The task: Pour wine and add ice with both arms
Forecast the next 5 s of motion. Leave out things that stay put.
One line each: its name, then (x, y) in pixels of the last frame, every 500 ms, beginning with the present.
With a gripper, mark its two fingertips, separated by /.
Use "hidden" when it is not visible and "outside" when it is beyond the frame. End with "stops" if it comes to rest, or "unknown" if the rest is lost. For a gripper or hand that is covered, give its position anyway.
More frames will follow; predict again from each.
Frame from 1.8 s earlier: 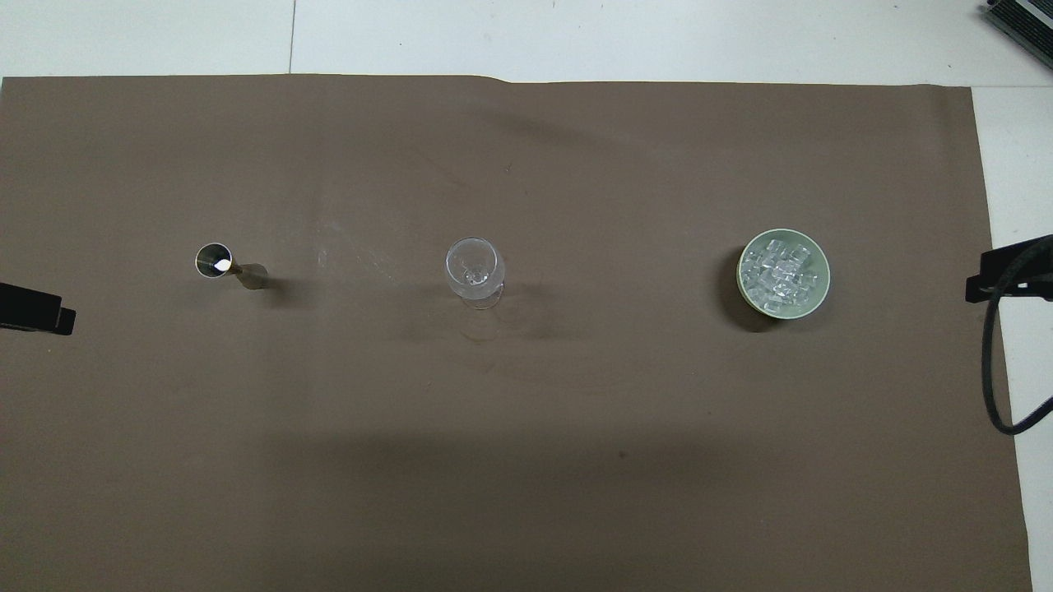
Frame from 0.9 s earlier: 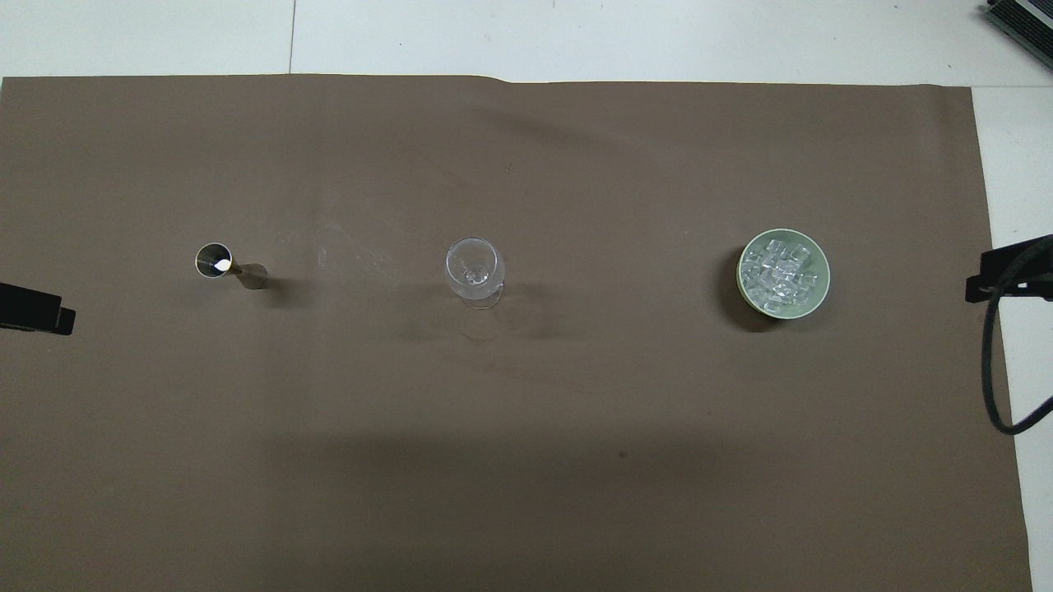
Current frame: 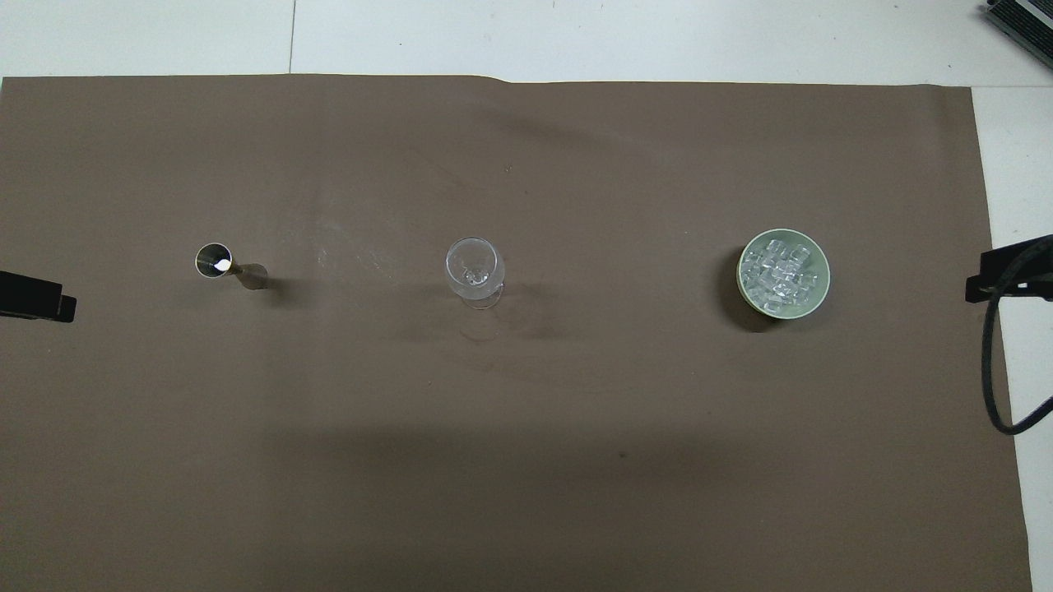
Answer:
left gripper: (76, 309)/(61, 299) (93, 286)/(79, 274) (111, 265)/(99, 256) (105, 245)/(41, 272) (114, 235)/(61, 300) (123, 238)/(88, 313) (129, 229)/(100, 303) (139, 220)/(110, 292) (141, 214)/(111, 285) (151, 216)/(125, 284) (181, 219)/(167, 283)

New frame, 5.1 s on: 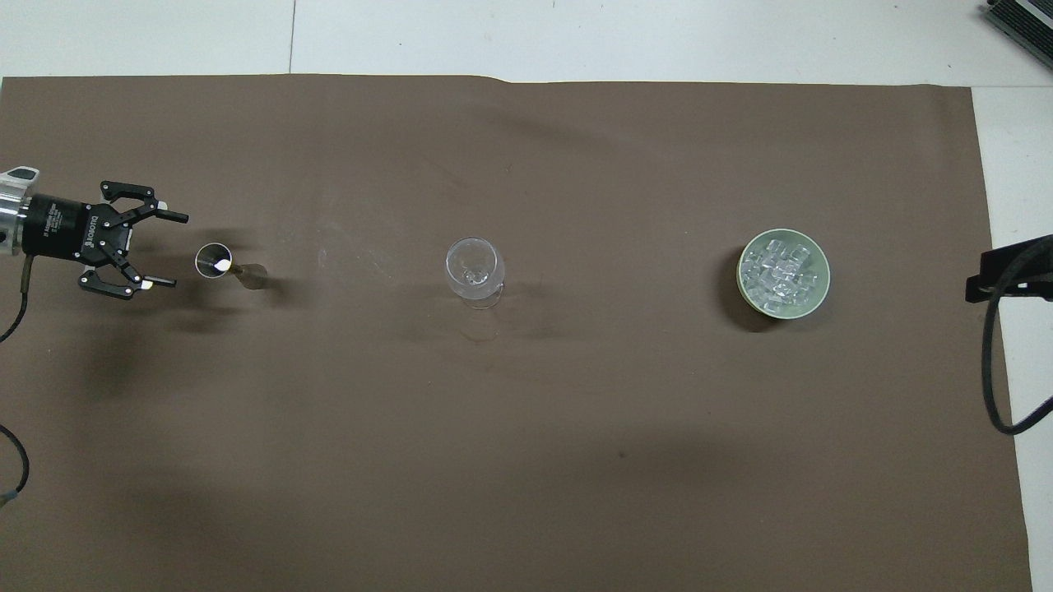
metal jigger: (230, 268) (230, 268) (230, 268) (230, 268) (230, 268) (230, 268) (231, 266) (232, 261) (230, 257) (217, 248) (210, 239)
left gripper: (188, 219)/(176, 283) (203, 222)/(196, 286) (218, 225)/(218, 289) (229, 228)/(231, 291) (232, 227)/(236, 291) (237, 233)/(241, 285) (242, 241)/(246, 276) (244, 247)/(247, 271) (242, 250)/(244, 267) (237, 245)/(239, 260) (234, 238)/(235, 254)

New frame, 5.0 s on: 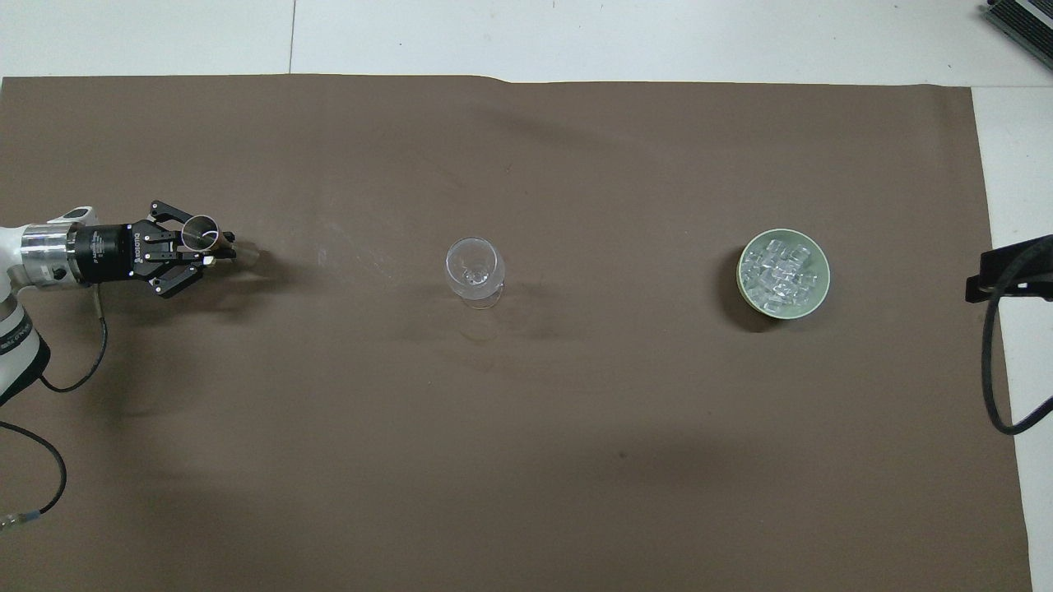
metal jigger: (211, 240) (208, 230) (224, 206) (239, 206) (250, 206) (294, 220) (340, 235) (362, 236) (388, 239) (405, 245) (410, 254)
left gripper: (234, 238)/(235, 255) (232, 228)/(235, 244) (239, 201)/(241, 219) (254, 201)/(256, 219) (265, 201)/(266, 219) (308, 213)/(309, 233) (353, 230)/(353, 250) (374, 233)/(374, 251) (399, 236)/(399, 254) (416, 242)/(416, 259) (419, 251)/(418, 267)

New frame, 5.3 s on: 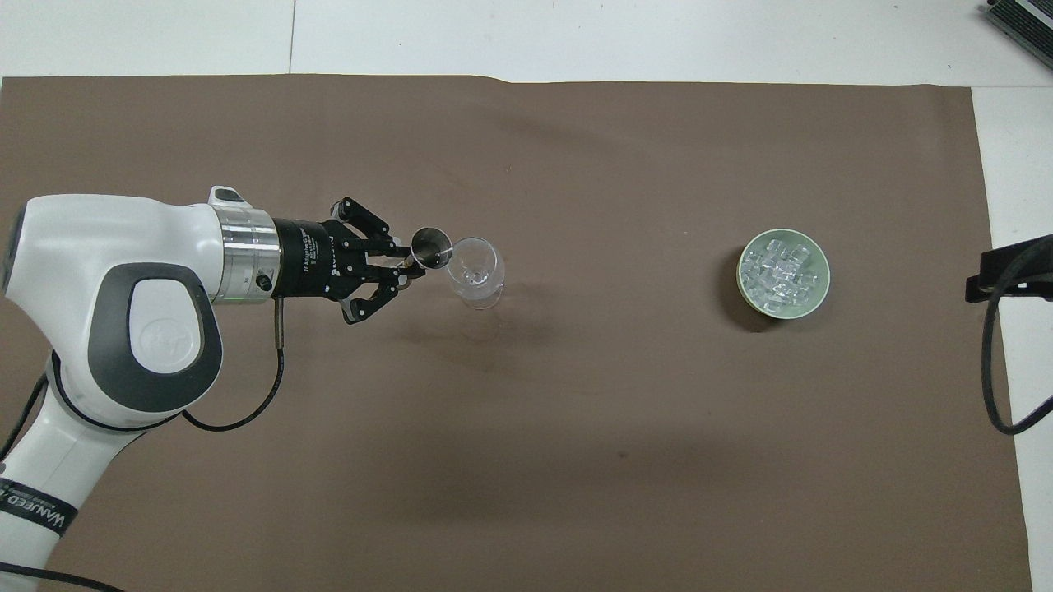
metal jigger: (420, 260) (422, 263) (426, 270) (432, 274) (434, 275) (437, 276) (439, 276) stops
left gripper: (426, 257)/(424, 271) (426, 260)/(425, 276) (429, 267)/(427, 284) (434, 271)/(431, 287) stops

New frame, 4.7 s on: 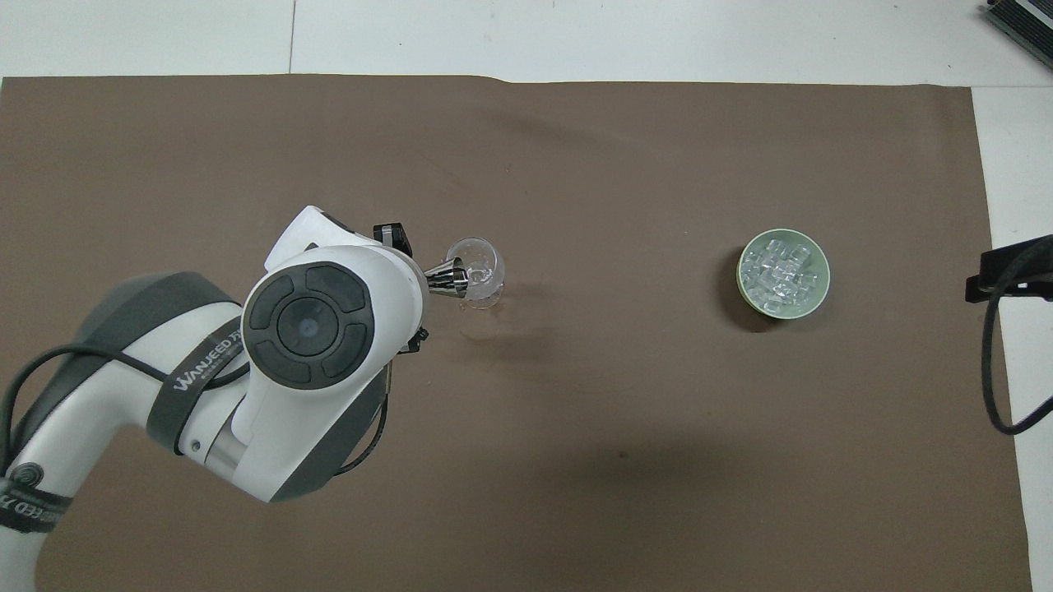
left gripper: (429, 275)/(426, 291) (443, 276)/(439, 293) (443, 277)/(439, 293) (442, 276)/(439, 292) (441, 264)/(438, 280) (438, 259)/(435, 275) (439, 257)/(436, 273) (441, 259)/(437, 276) (442, 261)/(439, 278) (440, 254)/(437, 270) (438, 245)/(435, 262)

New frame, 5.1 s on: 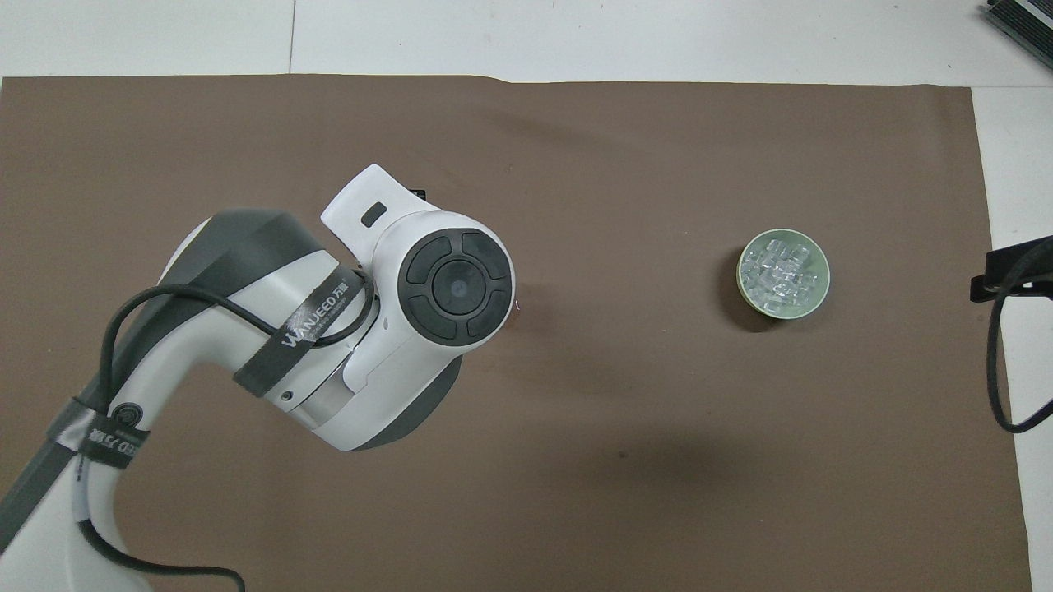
metal jigger: hidden hidden (440, 243) (407, 232) (374, 231) (271, 237) (259, 250) (258, 263) (245, 279) (238, 290) (236, 293)
left gripper: (438, 243)/(434, 260) (438, 240)/(434, 256) (438, 235)/(435, 253) (403, 222)/(400, 243) (372, 221)/(369, 244) (275, 230)/(271, 252) (262, 243)/(259, 264) (261, 257)/(258, 276) (254, 274)/(251, 291) (251, 285)/(248, 301) (249, 287)/(247, 303)
right gripper: (971, 289)/(986, 271) (971, 289)/(986, 271) (972, 289)/(989, 271) (972, 289)/(989, 271) (972, 288)/(988, 269) (964, 268)/(980, 250) (957, 261)/(971, 243) (935, 251)/(949, 233) (868, 237)/(876, 220) (822, 244)/(826, 229) (785, 259)/(787, 245)

